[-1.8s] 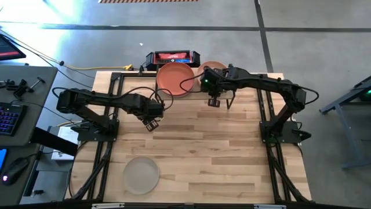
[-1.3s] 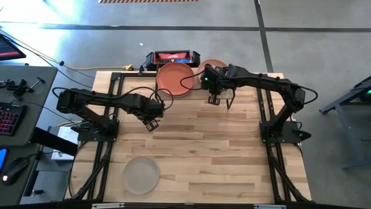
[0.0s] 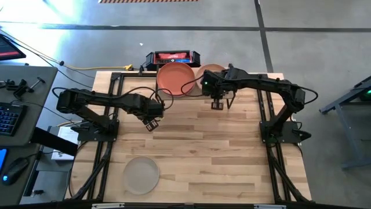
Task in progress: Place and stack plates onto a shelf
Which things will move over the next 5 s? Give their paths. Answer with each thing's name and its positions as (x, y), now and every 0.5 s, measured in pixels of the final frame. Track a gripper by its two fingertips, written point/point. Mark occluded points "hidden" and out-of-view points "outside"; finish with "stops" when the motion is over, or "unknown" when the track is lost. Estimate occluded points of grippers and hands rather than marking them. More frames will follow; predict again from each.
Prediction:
robot's left gripper: (145, 113)/(148, 117) (145, 113)/(148, 117) (145, 113)/(148, 117) (145, 113)/(148, 117) (145, 116)/(148, 120) (144, 130)/(146, 135) (139, 145)/(139, 151) (133, 154)/(133, 160) stops
robot's right gripper: (212, 94)/(212, 94) (210, 89)/(210, 89) (212, 91)/(212, 91) (211, 94)/(211, 91) (210, 89)/(211, 86) (216, 102)/(217, 99) (215, 122)/(216, 118) (212, 133)/(213, 129) stops

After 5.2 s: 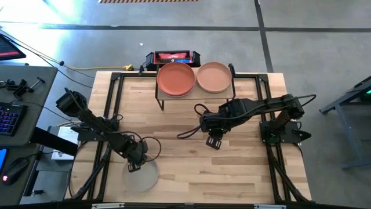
light grey plate: (140, 174) (143, 174) (154, 157) (163, 142) (167, 141) (167, 142) (168, 142) (170, 142) (172, 141) (174, 143) (176, 145)
robot's left gripper: (135, 156)/(135, 157) (139, 156)/(139, 156) (146, 142)/(146, 142) (151, 132)/(151, 132) (154, 130)/(154, 130) (154, 130)/(154, 130) (156, 131)/(156, 131) (157, 131)/(157, 131) (158, 130)/(159, 131) (160, 131)/(161, 133) (161, 133)/(163, 135)
robot's right gripper: (212, 134)/(213, 130) (212, 134)/(213, 130) (208, 126)/(210, 123) (193, 116)/(196, 114) (186, 126)/(189, 124) (182, 133)/(185, 130) (183, 135)/(186, 133) (184, 132)/(185, 132) (186, 132)/(186, 132) stops

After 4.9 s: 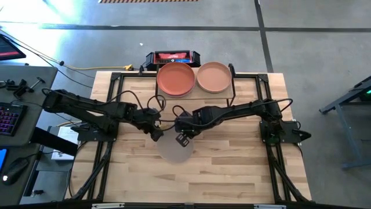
light grey plate: (175, 145) (179, 147) (189, 126) (199, 99) (210, 73) (212, 72) (213, 72) (214, 73) (214, 74) stops
robot's left gripper: (161, 132)/(163, 135) (161, 131)/(163, 134) (160, 125)/(162, 128) (161, 117)/(163, 120) (160, 110)/(162, 113) (160, 106)/(162, 108) stops
robot's right gripper: (187, 133)/(187, 133) (190, 133)/(190, 133) (196, 127)/(196, 127) (206, 96)/(206, 96) (223, 66)/(223, 66) (229, 62)/(229, 62) (228, 68)/(228, 68) (229, 68)/(229, 68) (227, 69)/(227, 69) (226, 69)/(228, 69) (225, 72)/(228, 71)

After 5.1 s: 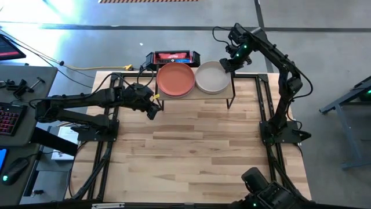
robot's left gripper: (159, 106)/(161, 109) (159, 106)/(161, 109) (159, 106)/(161, 109) (154, 103)/(155, 106) (131, 92)/(132, 96) (130, 101)/(131, 105) (142, 111)/(142, 115) (145, 112)/(146, 115) stops
robot's right gripper: (225, 73)/(229, 72) (228, 75)/(231, 74) (224, 74)/(228, 73) (221, 74)/(223, 72) (211, 74)/(213, 70) (198, 95)/(200, 92) (199, 117)/(199, 113) (212, 119)/(211, 116) (221, 127)/(219, 124) (221, 132)/(220, 129) (223, 132)/(222, 130)

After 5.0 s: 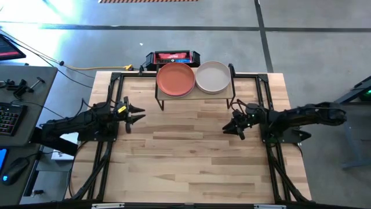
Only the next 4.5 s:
robot's right gripper: (223, 132)/(222, 130) (227, 129)/(226, 126) (239, 124)/(237, 120) stops

